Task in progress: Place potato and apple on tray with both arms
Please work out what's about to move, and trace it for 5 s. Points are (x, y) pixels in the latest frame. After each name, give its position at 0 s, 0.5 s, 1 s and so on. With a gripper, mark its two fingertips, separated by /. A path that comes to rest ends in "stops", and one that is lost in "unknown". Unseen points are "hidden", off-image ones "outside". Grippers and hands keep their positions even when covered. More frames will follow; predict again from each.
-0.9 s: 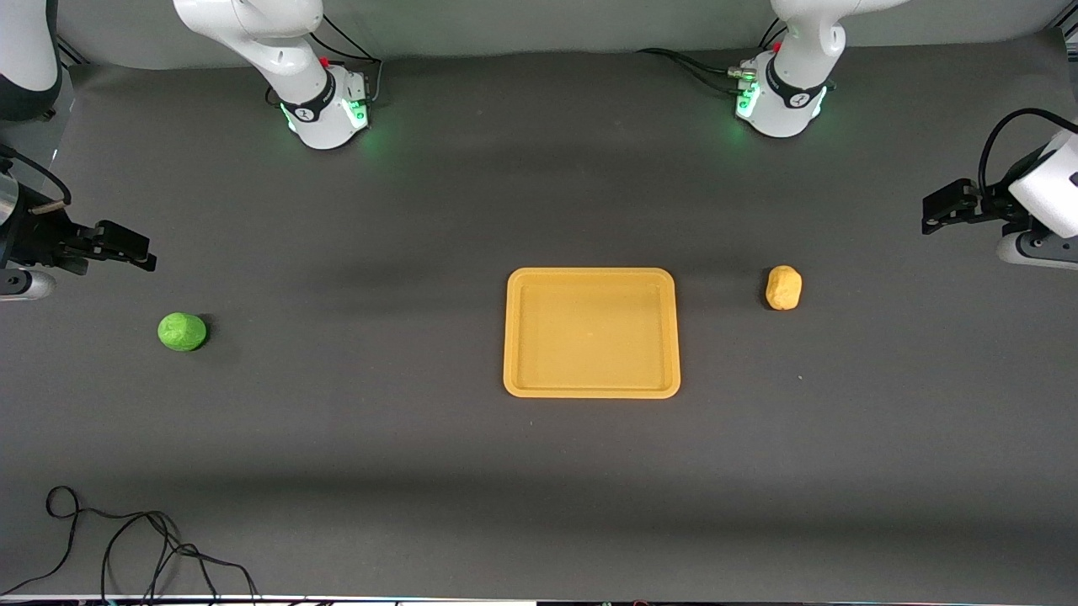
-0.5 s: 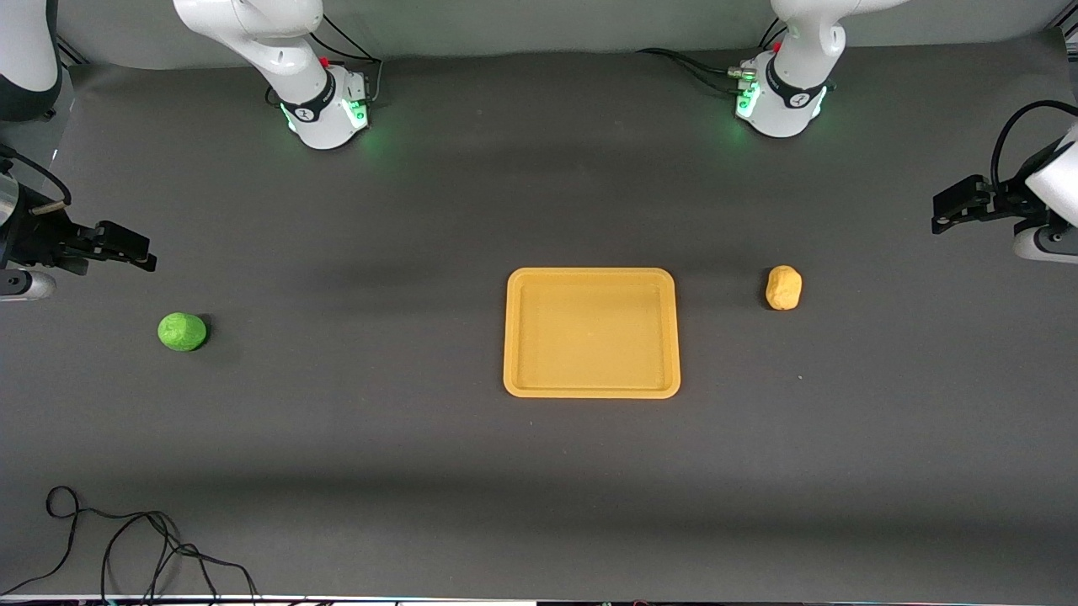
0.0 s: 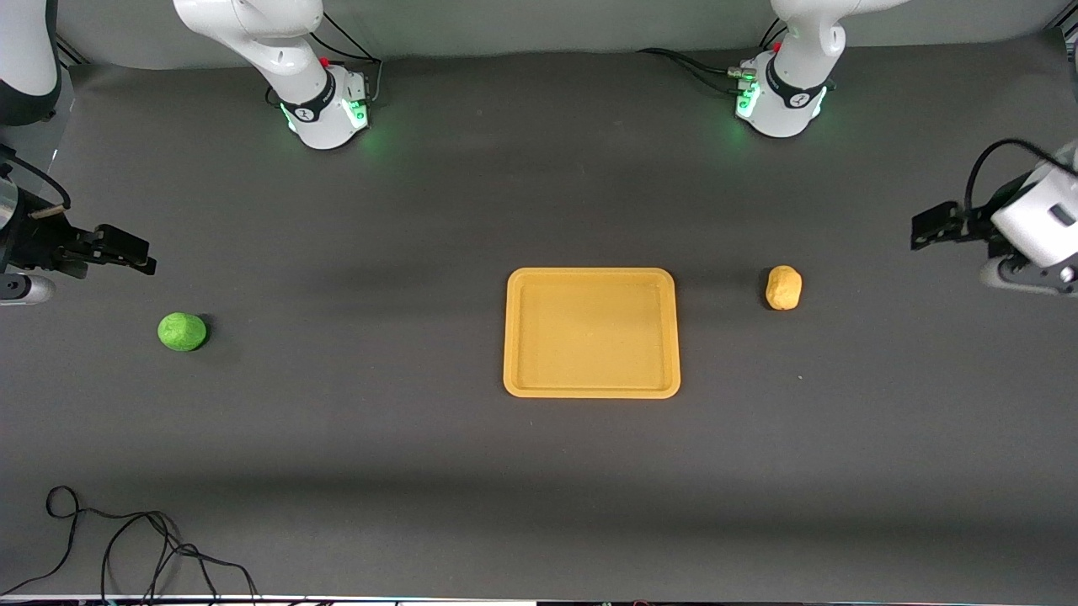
yellow potato: (783, 288) (783, 288) (783, 288) (772, 298) (728, 324) (650, 339) (640, 335) stops
green apple: (182, 332) (182, 332) (182, 332) (182, 332) (182, 332) (182, 332) (172, 330) (111, 322) (86, 302) (155, 302) (309, 290)
robot's left gripper: (916, 243)/(987, 251) (846, 276)/(904, 286) (774, 271)/(817, 280) (763, 279)/(788, 285) (710, 320)/(737, 320) (632, 336)/(658, 337) (630, 332)/(664, 332) (635, 333)/(673, 333) (682, 338)/(731, 335) (804, 332)/(862, 337) (862, 317)/(927, 327)
robot's right gripper: (88, 272)/(151, 269) (49, 285)/(108, 283) (1, 276)/(59, 272) (84, 307)/(132, 303) (130, 331)/(173, 328) (157, 338)/(196, 334) (169, 341)/(197, 338) (114, 346)/(147, 338) (61, 304)/(104, 296) (134, 315)/(178, 307) (296, 299)/(341, 298)

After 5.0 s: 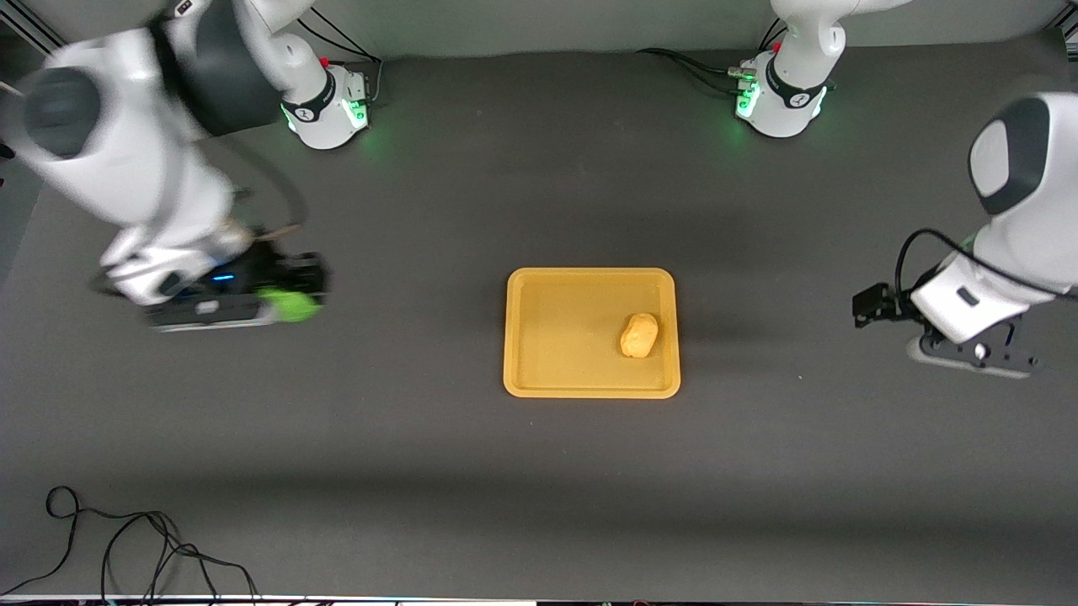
green apple: (288, 293) (519, 257) (579, 270) (579, 310) (575, 328) stops
robot's left gripper: (860, 322)/(924, 332) (900, 301)/(969, 309) (901, 298)/(969, 305) (919, 306)/(988, 312) (916, 312)/(984, 319) (919, 313)/(989, 319) (928, 312)/(996, 318) (925, 305)/(993, 313) (933, 283)/(1006, 292) (921, 286)/(994, 294) (925, 288)/(998, 295)
robot's right gripper: (273, 302)/(318, 300) (494, 262)/(535, 269) (567, 263)/(604, 271) (560, 318)/(592, 326) (557, 329)/(587, 337) (552, 320)/(598, 331) (464, 268)/(522, 280) (316, 263)/(378, 269) (191, 251)/(251, 254) (106, 263)/(167, 262) (91, 268)/(154, 267)

